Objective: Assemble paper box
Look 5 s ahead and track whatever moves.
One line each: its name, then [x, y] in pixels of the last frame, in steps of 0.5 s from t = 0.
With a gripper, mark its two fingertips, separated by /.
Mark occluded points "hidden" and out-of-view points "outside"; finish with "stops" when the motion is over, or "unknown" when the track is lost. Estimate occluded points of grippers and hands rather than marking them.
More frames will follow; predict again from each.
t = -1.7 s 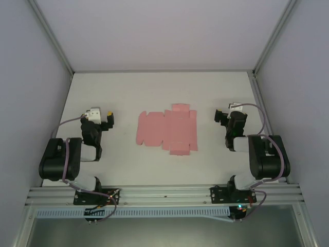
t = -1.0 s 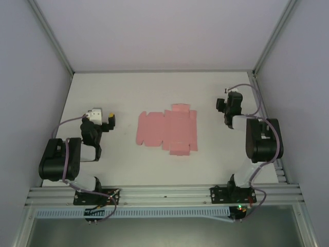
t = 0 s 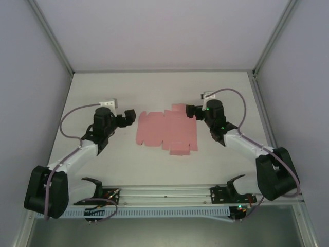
pink paper box: [168, 129] [168, 129] [168, 129] [168, 129] [168, 129] [169, 129] [172, 126] [174, 123] [178, 107] [179, 96] [176, 93]
robot's left gripper: [116, 112]/[132, 109] [124, 128]/[139, 125] [128, 129]/[142, 126] [144, 128]/[156, 127] [135, 130]/[149, 128] [140, 130]/[153, 127] [160, 122]/[167, 121] [158, 119]/[159, 119] [156, 103]/[156, 103] [149, 99]/[149, 100] [146, 98]/[147, 98]
robot's right gripper: [189, 103]/[207, 101] [174, 121]/[191, 120] [176, 120]/[191, 121] [177, 119]/[192, 121] [178, 119]/[192, 122] [179, 119]/[192, 122] [180, 118]/[194, 121] [182, 121]/[196, 124] [200, 111]/[216, 114] [200, 110]/[207, 107] [201, 107]/[201, 107]

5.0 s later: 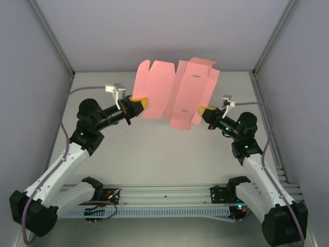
pink paper box: [176, 93] [171, 112] [169, 123] [169, 128] [168, 134] [169, 136] [170, 136] [169, 134] stops
robot's left gripper: [146, 98]/[147, 98] [114, 109]/[132, 106] [111, 114]/[130, 111] [119, 114]/[137, 112] [129, 113]/[147, 112] [134, 117]/[151, 117] [142, 115]/[159, 115] [134, 112]/[151, 112] [119, 123]/[134, 118] [139, 122]/[151, 121] [143, 123]/[156, 124]
robot's right gripper: [201, 107]/[201, 107] [196, 121]/[197, 121] [192, 119]/[192, 119] [183, 118]/[183, 117] [179, 117]/[179, 117] [179, 116]/[179, 116] [183, 117]/[183, 117] [184, 114]/[184, 114] [187, 114]/[187, 114] stops

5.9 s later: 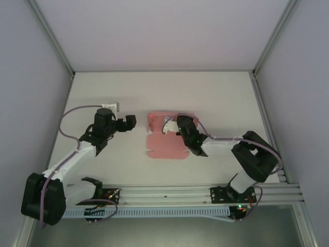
pink paper box: [170, 134] [169, 133] [172, 133] [172, 135] [173, 137] [173, 138] [171, 138] [169, 137] [167, 136] [161, 131] [161, 130]
robot's left gripper: [116, 117]/[132, 116] [123, 122]/[137, 121] [144, 121]/[152, 124] [148, 125]/[155, 129] [149, 124]/[157, 128] [155, 123]/[162, 127] [159, 122]/[159, 122] [155, 120]/[156, 120] [154, 121]/[155, 121] [148, 114]/[148, 114] [148, 113]/[148, 113]
robot's right gripper: [179, 113]/[179, 113] [175, 113]/[175, 113] [177, 114]/[177, 114] [180, 117]/[180, 117] [180, 118]/[180, 118] [180, 119]/[180, 119] [181, 120]/[181, 120] [179, 119]/[179, 119] [178, 121]/[179, 119] [175, 112]/[193, 97] [173, 108]/[190, 97]

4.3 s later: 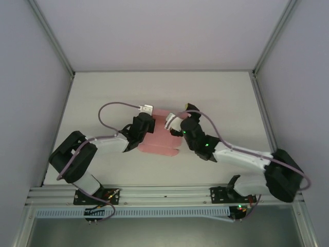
pink paper box: [161, 131] [161, 130] [160, 130] [158, 133] [158, 134] [161, 130] [161, 128] [162, 125] [162, 125] [161, 127] [158, 129]
robot's right gripper: [174, 120]/[186, 105] [176, 100]/[196, 88] [172, 113]/[189, 102] [186, 109]/[205, 101] [175, 123]/[189, 112] [178, 122]/[193, 110] [187, 122]/[206, 115] [186, 121]/[203, 116] [182, 121]/[198, 115] [198, 121]/[217, 118] [191, 117]/[208, 110]

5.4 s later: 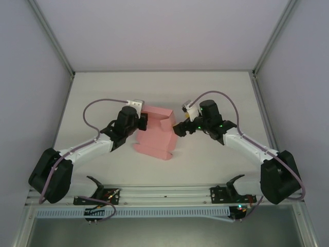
pink paper box: [156, 132] [157, 130] [157, 130] [158, 129] [162, 125] [164, 123] [161, 124] [154, 129] [147, 133] [151, 132] [155, 131]
robot's left gripper: [146, 113]/[146, 113] [144, 113]/[145, 113] [145, 113]/[145, 113] [145, 113]/[145, 113] [144, 113]/[145, 113] [144, 112]/[144, 112] [143, 110]/[144, 110] [150, 104]/[150, 104] [160, 120]/[160, 120] [163, 116]/[162, 126] [162, 90]/[171, 109]
robot's right gripper: [173, 125]/[184, 115] [183, 119]/[198, 110] [180, 124]/[191, 115] [168, 120]/[177, 112] [173, 105]/[175, 104] [176, 103]/[178, 103] [170, 107]/[187, 104] [188, 113]/[207, 111] [203, 125]/[222, 128] [204, 129]/[222, 131] [190, 129]/[208, 126]

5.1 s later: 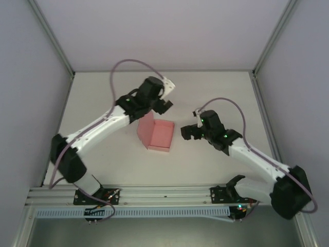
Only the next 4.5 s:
pink paper box: [156, 131] [156, 131] [157, 120] [160, 118] [162, 119] [162, 117] [163, 113] [163, 105] [164, 107] [166, 110]
robot's left gripper: [151, 85]/[167, 99] [109, 111]/[128, 107] [108, 112]/[126, 108] [119, 109]/[137, 108] [133, 103]/[147, 109] [146, 106]/[147, 107] [148, 103]/[148, 103] [150, 93]/[150, 93] [153, 97]/[153, 97] [155, 108]/[155, 108]
robot's right gripper: [183, 127]/[200, 122] [159, 121]/[168, 113] [165, 120]/[165, 119] [174, 127]/[179, 127] [173, 109]/[190, 105] [176, 107]/[179, 105] [179, 103]/[179, 103] [177, 94]/[178, 94] [178, 98]/[178, 98] [180, 107]/[180, 107]

